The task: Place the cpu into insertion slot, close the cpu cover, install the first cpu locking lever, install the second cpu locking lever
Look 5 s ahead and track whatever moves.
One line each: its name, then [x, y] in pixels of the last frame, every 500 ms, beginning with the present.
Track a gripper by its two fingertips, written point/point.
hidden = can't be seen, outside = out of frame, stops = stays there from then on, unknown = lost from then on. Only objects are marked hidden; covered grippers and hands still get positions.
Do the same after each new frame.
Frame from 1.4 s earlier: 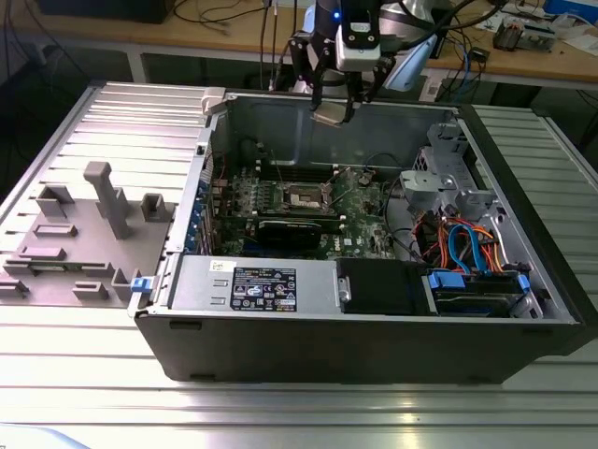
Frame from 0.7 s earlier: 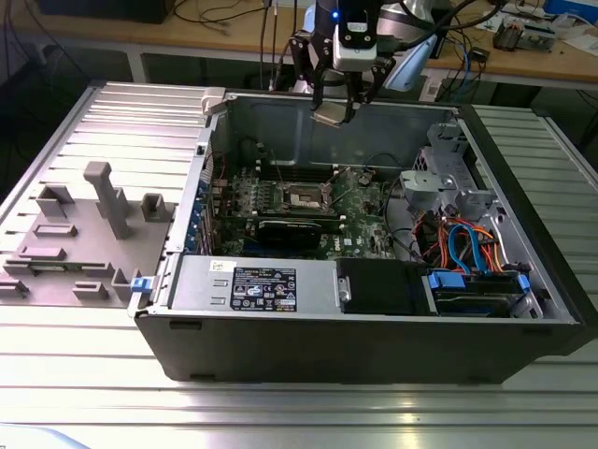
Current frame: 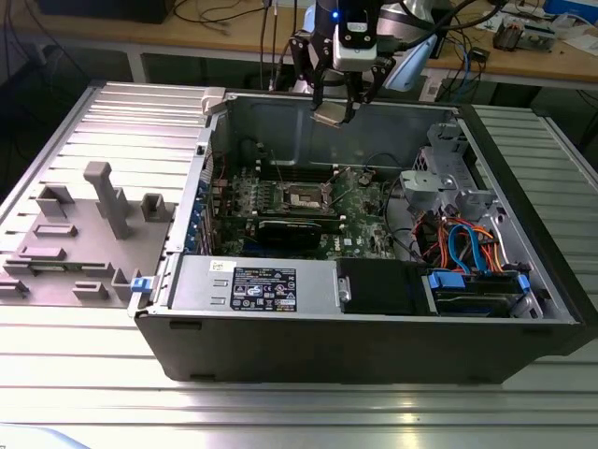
gripper: [346, 118]/[319, 108] [346, 118]/[319, 108] [347, 119]/[321, 108] [347, 121]/[322, 108] [347, 122]/[324, 108] [346, 124]/[326, 109] [346, 125]/[327, 110] [346, 125]/[327, 110] [346, 126]/[327, 111] [346, 128]/[327, 113] [346, 133]/[327, 118]

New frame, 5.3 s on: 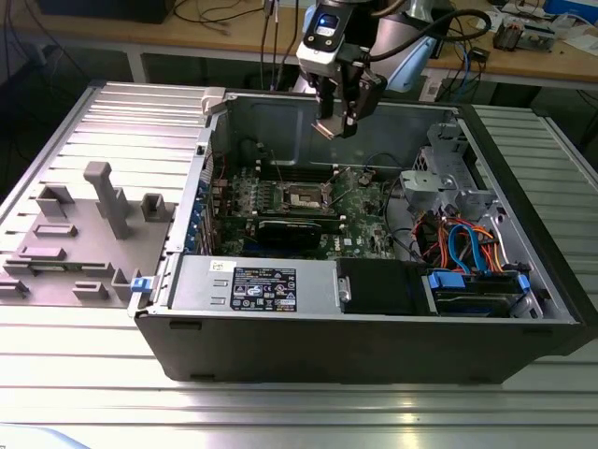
square CPU chip: [330, 126] [329, 128] [329, 130] [328, 132] [327, 133] [326, 134] [325, 137] [324, 140] [323, 144] [323, 146] [321, 148]
gripper: [346, 134]/[327, 119] [345, 135]/[327, 120] [344, 137]/[328, 122] [342, 139]/[328, 123] [340, 141]/[327, 124] [338, 143]/[327, 126] [336, 146]/[327, 130] [335, 150]/[328, 133] [332, 153]/[328, 136] [331, 156]/[327, 139] [327, 157]/[324, 139]

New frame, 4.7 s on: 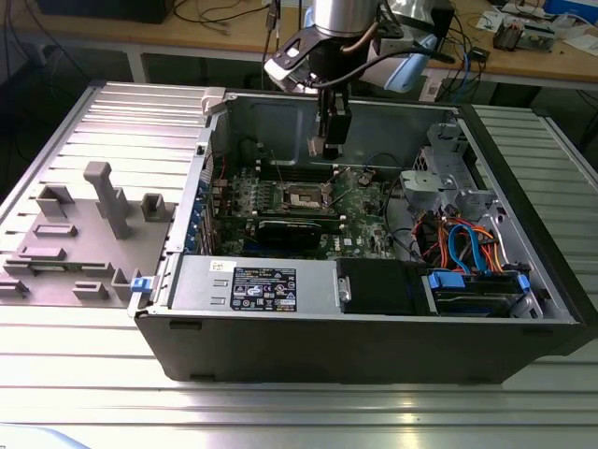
square CPU chip: [322, 147] [320, 149] [318, 152] [316, 154] [316, 155] [315, 155] [314, 156] [314, 159] [313, 162] [313, 165] [312, 169]
gripper: [329, 156]/[326, 139] [327, 157]/[323, 140] [325, 161]/[323, 145] [320, 164]/[319, 147] [318, 165]/[317, 148] [318, 165]/[317, 149] [318, 166]/[317, 149] [318, 166]/[317, 150] [318, 169]/[316, 152] [317, 174]/[316, 158] [316, 179]/[315, 162]

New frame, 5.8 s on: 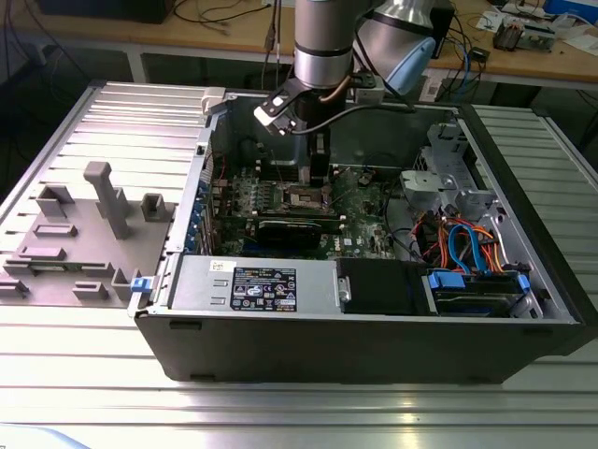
square CPU chip: [311, 175] [310, 177] [308, 178] [307, 181] [306, 186] [305, 191] stops
gripper: [316, 185]/[315, 169] [315, 187]/[314, 170] [315, 188]/[314, 171] [310, 192]/[309, 175] [309, 198]/[307, 181] [307, 202]/[306, 185] stops

